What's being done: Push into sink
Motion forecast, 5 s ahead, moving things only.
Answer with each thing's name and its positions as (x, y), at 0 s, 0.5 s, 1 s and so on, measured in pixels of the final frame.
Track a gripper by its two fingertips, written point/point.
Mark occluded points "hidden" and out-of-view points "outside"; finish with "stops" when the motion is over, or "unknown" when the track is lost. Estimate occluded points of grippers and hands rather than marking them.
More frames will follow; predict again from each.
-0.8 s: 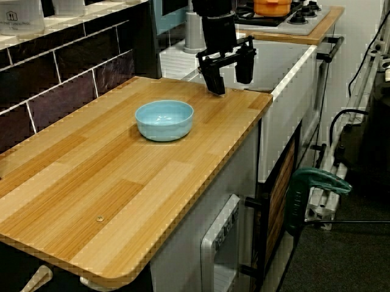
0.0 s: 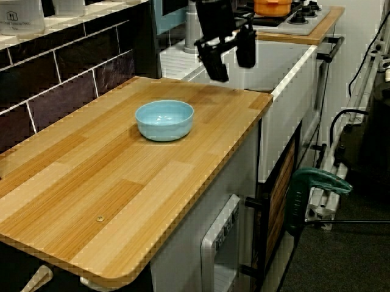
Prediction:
light blue bowl: (165, 120) (165, 120) (165, 120) (164, 119) (164, 116) (167, 110) (185, 97) hidden hidden hidden hidden
black robot gripper: (221, 81)/(247, 67) (199, 74)/(225, 59) (181, 96)/(204, 79) (173, 108)/(195, 91) (172, 114)/(193, 97) (175, 114)/(195, 98) (191, 92)/(210, 79) (207, 80)/(225, 68) (223, 76)/(240, 64) (238, 71)/(256, 59) (238, 73)/(256, 61)

